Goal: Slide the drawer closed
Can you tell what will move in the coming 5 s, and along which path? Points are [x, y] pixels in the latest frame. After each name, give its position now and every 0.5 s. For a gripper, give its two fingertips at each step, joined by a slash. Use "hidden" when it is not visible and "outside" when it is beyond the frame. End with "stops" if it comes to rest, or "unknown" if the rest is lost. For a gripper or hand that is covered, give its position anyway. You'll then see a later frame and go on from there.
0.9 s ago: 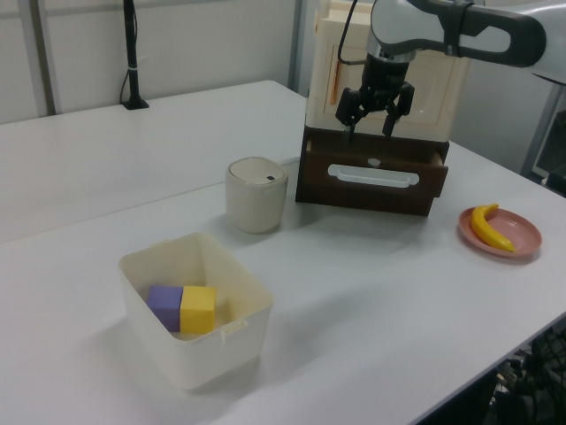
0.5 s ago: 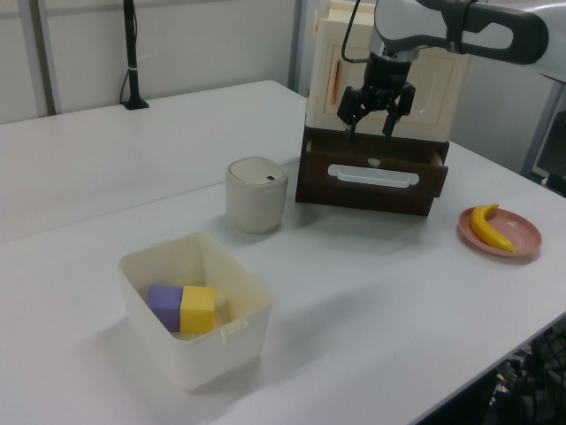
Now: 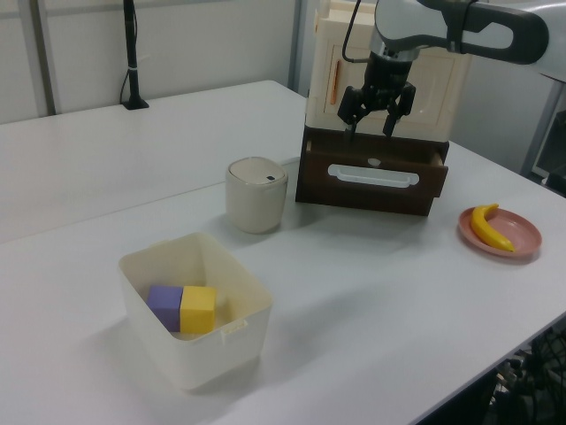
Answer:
brown drawer with white handle: [375, 166] [375, 166] [375, 166] [375, 166] [375, 166] [375, 166] [375, 165] [376, 163] [376, 157] [376, 154] [376, 152]
gripper: [385, 134]/[350, 139] [377, 140]/[355, 143] [363, 151]/[363, 151] [369, 164]/[368, 163] [361, 180]/[360, 180] [356, 187]/[356, 187] [357, 188]/[356, 188] [360, 185]/[359, 185] [366, 180]/[366, 179] [372, 177]/[372, 176] [377, 174]/[376, 174]

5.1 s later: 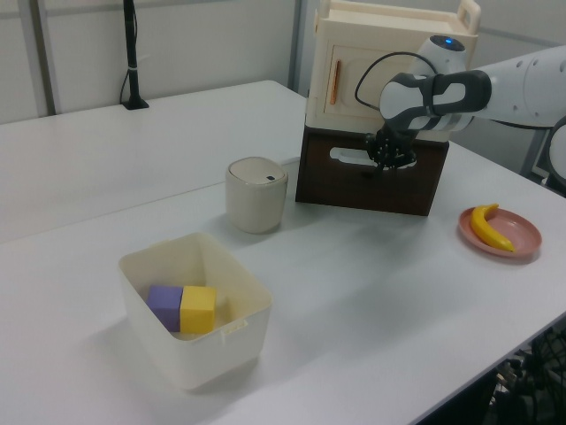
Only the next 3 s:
gripper: [377, 174]/[376, 174] [377, 172]/[377, 172] [371, 175]/[370, 175] [330, 177]/[329, 177] [361, 151]/[335, 154] [394, 121]/[360, 125] [394, 121]/[360, 126]

